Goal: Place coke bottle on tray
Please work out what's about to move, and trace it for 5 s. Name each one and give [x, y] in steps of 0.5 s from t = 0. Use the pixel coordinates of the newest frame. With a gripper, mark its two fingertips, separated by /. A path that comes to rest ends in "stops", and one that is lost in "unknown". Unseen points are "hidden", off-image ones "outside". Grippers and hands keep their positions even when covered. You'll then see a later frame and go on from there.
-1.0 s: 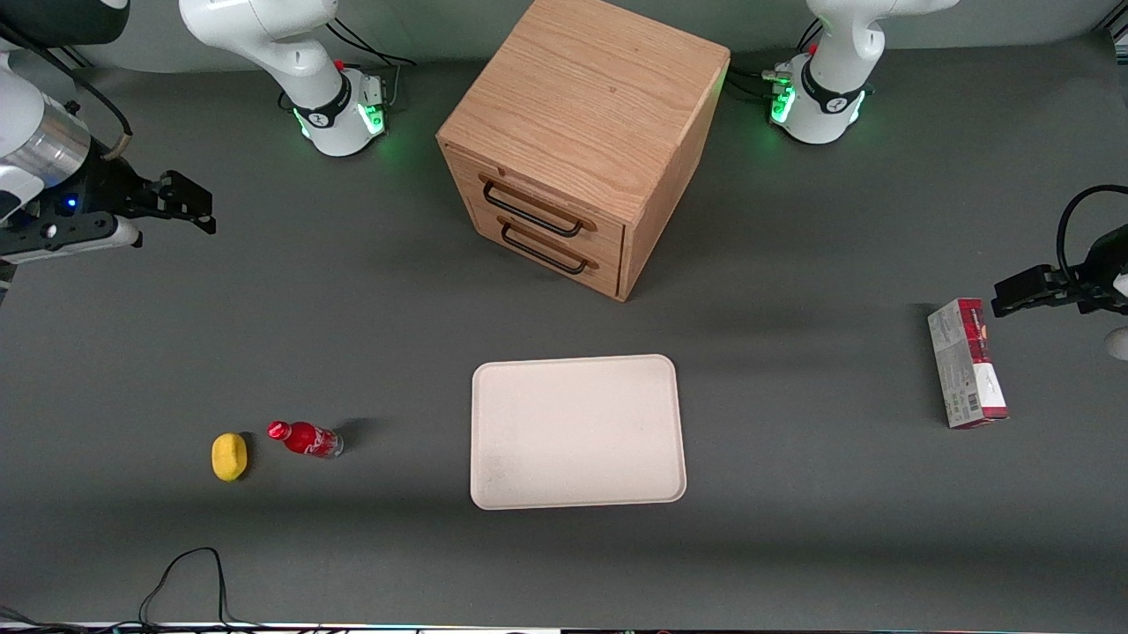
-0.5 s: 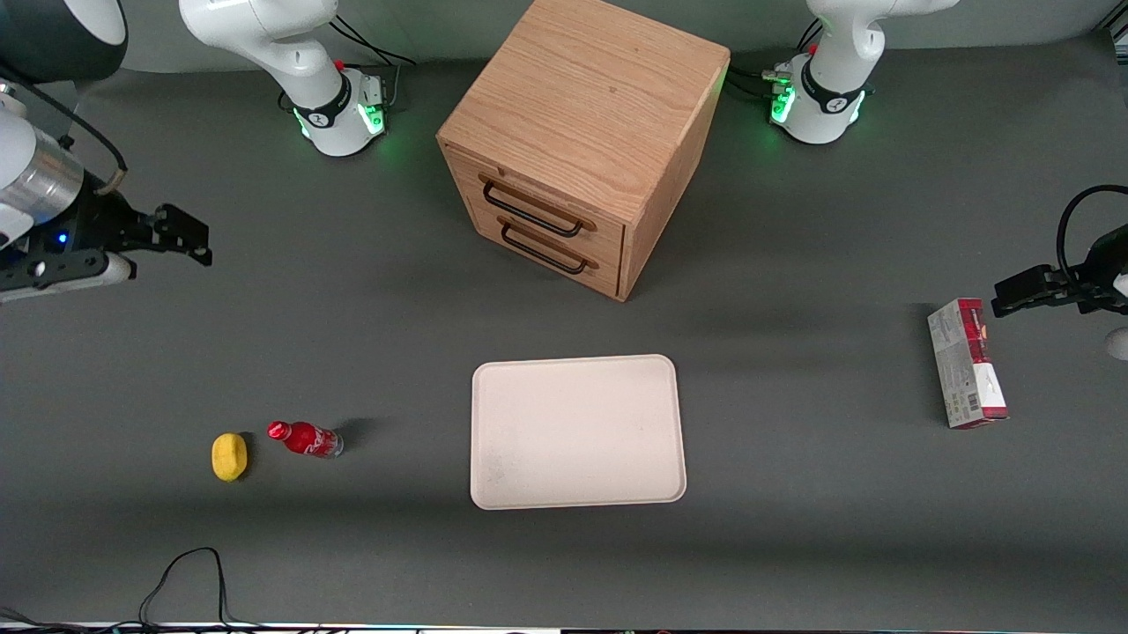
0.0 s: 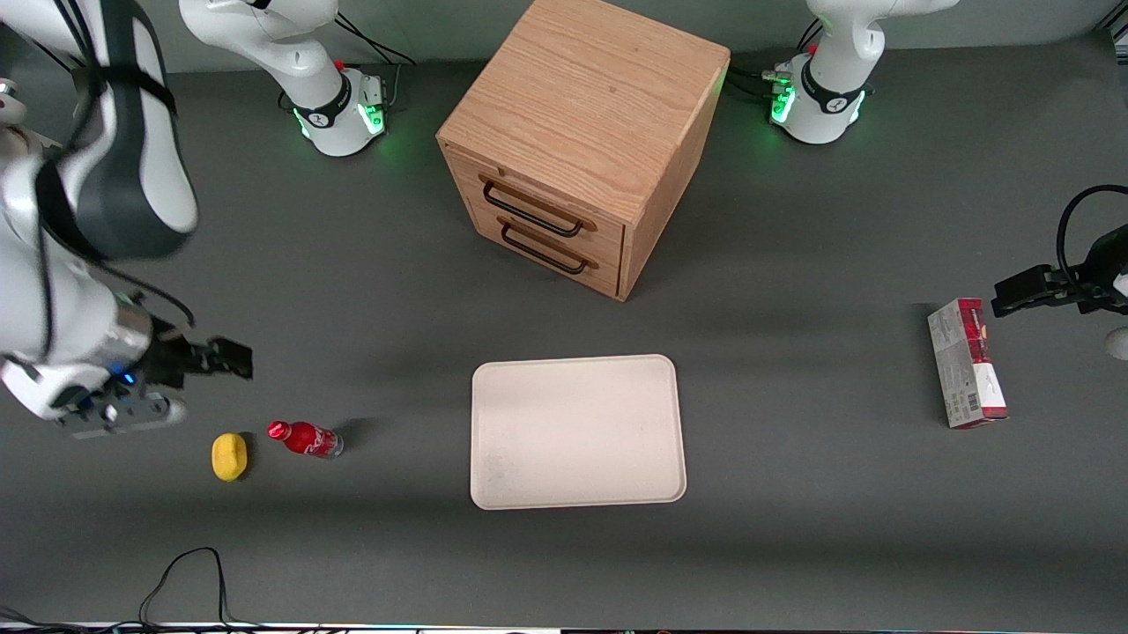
red coke bottle: [308, 439] [308, 439] [308, 439] [308, 439] [311, 442] [293, 419] [400, 370] [493, 417] [506, 444] stops
gripper: [186, 381]/[249, 372] [240, 442]/[297, 433] [266, 442]/[309, 436] [274, 433]/[311, 429] [285, 433]/[302, 431] [257, 411]/[278, 407] [375, 356]/[397, 353] [470, 406]/[490, 404] [490, 433]/[509, 430] [474, 442]/[521, 435] [434, 442]/[494, 436]

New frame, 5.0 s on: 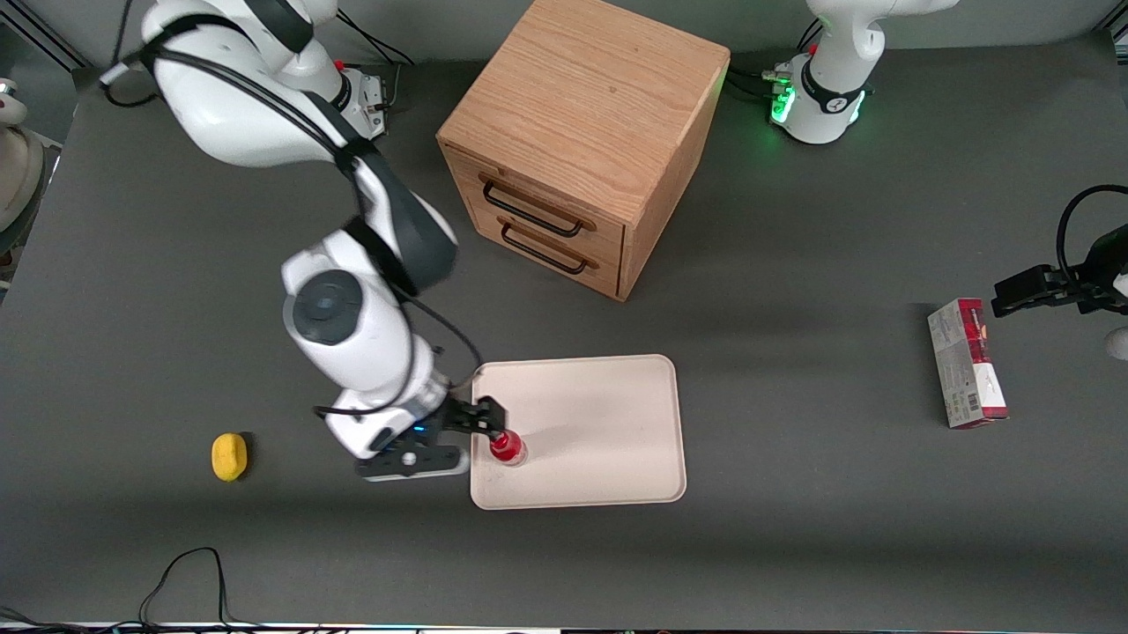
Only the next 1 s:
gripper: [434, 442]/[494, 436] [265, 391]/[329, 385] [177, 325]/[240, 320]

